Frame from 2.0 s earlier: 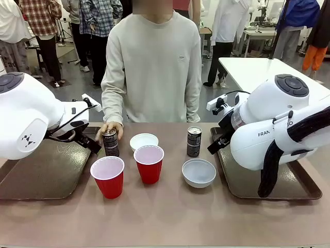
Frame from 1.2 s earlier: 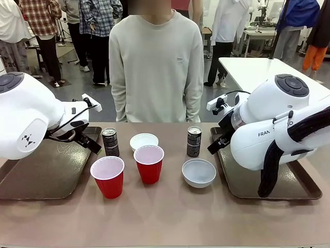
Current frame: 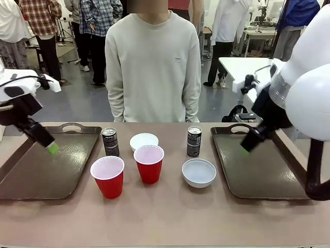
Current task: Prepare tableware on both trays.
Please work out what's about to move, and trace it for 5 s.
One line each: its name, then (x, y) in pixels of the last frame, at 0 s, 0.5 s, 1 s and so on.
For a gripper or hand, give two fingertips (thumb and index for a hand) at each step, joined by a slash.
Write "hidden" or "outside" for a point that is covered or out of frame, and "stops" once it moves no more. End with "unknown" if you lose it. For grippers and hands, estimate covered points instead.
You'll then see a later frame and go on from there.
black soda can: (110, 142) (110, 142) (110, 142) (110, 142) (110, 142) (110, 142) (110, 142) (110, 142) (110, 142) (110, 142) (131, 107)
hand on the left: outside outside outside outside outside outside outside (127, 121)/(120, 126) (122, 127)/(105, 134) (119, 135)/(100, 141) (141, 106)/(133, 113)
robot's left gripper: (55, 151)/(39, 140) (56, 151)/(42, 143) (35, 130)/(40, 141) outside/(3, 140) outside stops
robot's right gripper: (267, 139)/(246, 154) (265, 142)/(245, 153) (281, 135)/(276, 124) (313, 153)/(310, 135) (320, 155)/(314, 138) (320, 153)/(314, 137) (320, 154)/(314, 138) (320, 154)/(314, 138) (320, 154)/(314, 138) (309, 147)/(297, 135) (268, 155)/(242, 156)

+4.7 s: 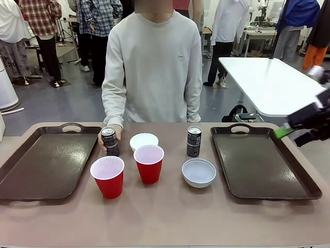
black soda can: (110, 142) (145, 84) (112, 103) (79, 123) (59, 135) stops
pale grey plastic bowl: (199, 173) (199, 173) (199, 173) (199, 173) (199, 173) (199, 173) (199, 173) (198, 172) (207, 153) (211, 150) (234, 139)
hand on the left: (119, 139)/(102, 143) (156, 84)/(155, 93) (122, 102)/(114, 108) (87, 121)/(73, 123) (66, 132)/(48, 132) outside outside outside outside outside outside
hand on the right: outside outside outside outside outside outside outside outside (170, 119)/(174, 123) (186, 120)/(200, 124) (186, 142)/(199, 144)
robot's right gripper: (294, 144)/(275, 136) (256, 165)/(228, 170) (251, 164)/(224, 170) (226, 162)/(199, 164) (225, 161)/(199, 163) (221, 168)/(206, 169) (215, 172)/(213, 172) (213, 170)/(212, 170) (226, 150)/(224, 150) (230, 147)/(228, 147) (249, 136)/(248, 136)

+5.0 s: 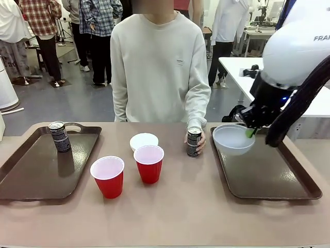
black soda can: (194, 142) (208, 128) (247, 129) (251, 136) stops
pale grey plastic bowl: (234, 139) (260, 130) (270, 135) (283, 152) (275, 153) (261, 158) (252, 163) (251, 166) stops
hand on the left: outside outside outside outside outside outside outside outside outside (112, 134)/(105, 142) (123, 165)/(97, 173)
hand on the right: (186, 142)/(199, 144) (199, 127)/(213, 128) (238, 129)/(252, 126) (241, 129)/(256, 122) outside outside outside outside outside outside outside
robot's right gripper: (249, 136)/(248, 136) (274, 128)/(273, 128) (284, 137)/(283, 137) (303, 151)/(302, 151) (296, 154)/(294, 154) (266, 152)/(265, 152) (267, 164)/(266, 164) (272, 165)/(259, 164) (288, 152)/(262, 151) (299, 142)/(271, 142) (298, 144)/(270, 144)

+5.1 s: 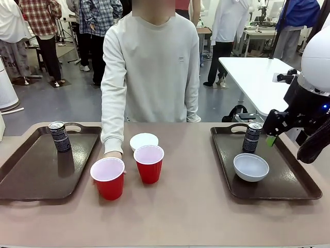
red plastic cup: (108, 178) (114, 142) (141, 65) (150, 47) (147, 59) (97, 108) (78, 128) stops
hand on the left: (125, 173)/(94, 181) (123, 133)/(109, 154) (133, 73)/(150, 76) (138, 56)/(161, 58) (135, 72)/(157, 74) (107, 102)/(90, 110) (90, 124)/(68, 126) (80, 114)/(70, 112) outside outside outside
robot's left gripper: outside outside (4, 117)/outside (31, 130)/(13, 129) (64, 131)/(42, 128) (69, 128)/(46, 123) outside outside (70, 137)/(49, 130) (81, 138)/(60, 131) (78, 137)/(57, 130)
robot's right gripper: (298, 143)/(270, 144) (295, 150)/(268, 148) (305, 154)/(285, 132) (326, 148)/(313, 120) (328, 163)/outside (327, 166)/(329, 145) stops

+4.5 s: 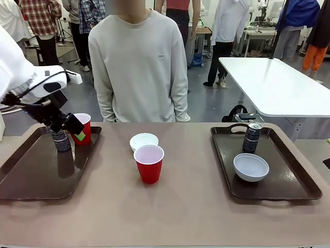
red plastic cup: (149, 164) (149, 164) (149, 164) (149, 164) (150, 158) (157, 129) (163, 99) (180, 85) (227, 125) (230, 131) (230, 131)
hand on the right: outside outside outside (166, 130)/(173, 136) (148, 150)/(162, 163) (155, 124)/(164, 136) (162, 99)/(166, 109) (177, 85)/(182, 94) (216, 115)/(238, 121) (218, 118)/(243, 117) outside
robot's left gripper: (81, 138)/(60, 131) (78, 137)/(57, 130) (84, 142)/(62, 135) (104, 157)/(85, 147) (83, 157)/(64, 146) (62, 158)/(43, 146) (78, 162)/(59, 149) (112, 157)/(92, 147) (113, 158)/(94, 147) (137, 153)/(116, 148) (151, 141)/(130, 138)

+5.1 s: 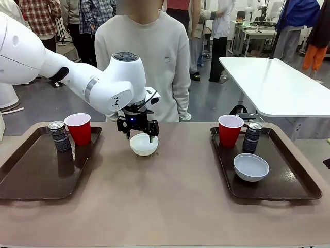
white plastic bowl: (144, 144) (144, 144) (144, 144) (144, 145) (145, 145) (128, 137) (89, 124) (64, 124) (61, 130) (48, 145) (42, 157)
robot's left gripper: (150, 140)/(129, 137) (145, 134)/(124, 133) (130, 141)/(129, 141) (131, 140)/(131, 140) (133, 140)/(132, 140) (116, 133)/(116, 133) (68, 114)/(67, 114) (49, 119)/(49, 119) (51, 123)/(50, 123) (37, 139)/(36, 139) (31, 154)/(31, 154)

